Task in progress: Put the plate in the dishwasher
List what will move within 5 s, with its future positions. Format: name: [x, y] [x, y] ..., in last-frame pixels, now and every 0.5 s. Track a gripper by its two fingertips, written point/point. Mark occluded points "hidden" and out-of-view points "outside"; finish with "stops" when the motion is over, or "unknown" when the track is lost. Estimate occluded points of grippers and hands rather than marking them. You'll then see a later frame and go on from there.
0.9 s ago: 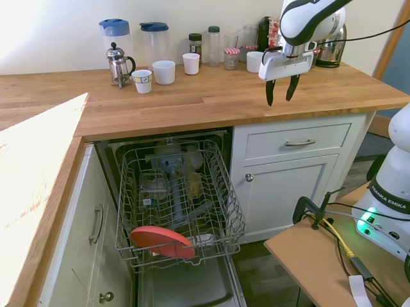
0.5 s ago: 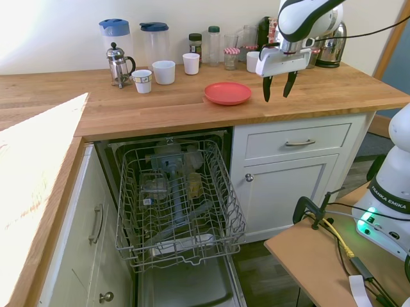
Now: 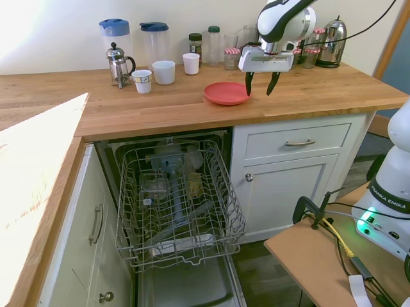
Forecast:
red plate: [227, 93] [227, 93] [226, 93] [225, 93] [223, 94] [219, 91] [210, 78] [199, 70] [167, 139] hidden hidden
gripper: [268, 93]/[249, 93] [258, 96]/[241, 92] [254, 92]/[238, 88] [249, 94]/[239, 92] [246, 94]/[241, 93] [243, 92]/[242, 92] [247, 67]/[247, 67] [212, 47]/[212, 47] [165, 109]/[165, 109] [143, 153]/[143, 153] [152, 177]/[152, 177]

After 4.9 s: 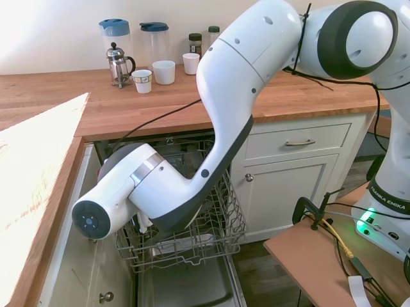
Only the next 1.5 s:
gripper: [151, 174]/[151, 174] [154, 194]/[154, 194] [158, 195]/[158, 195] [165, 197]/[168, 209]

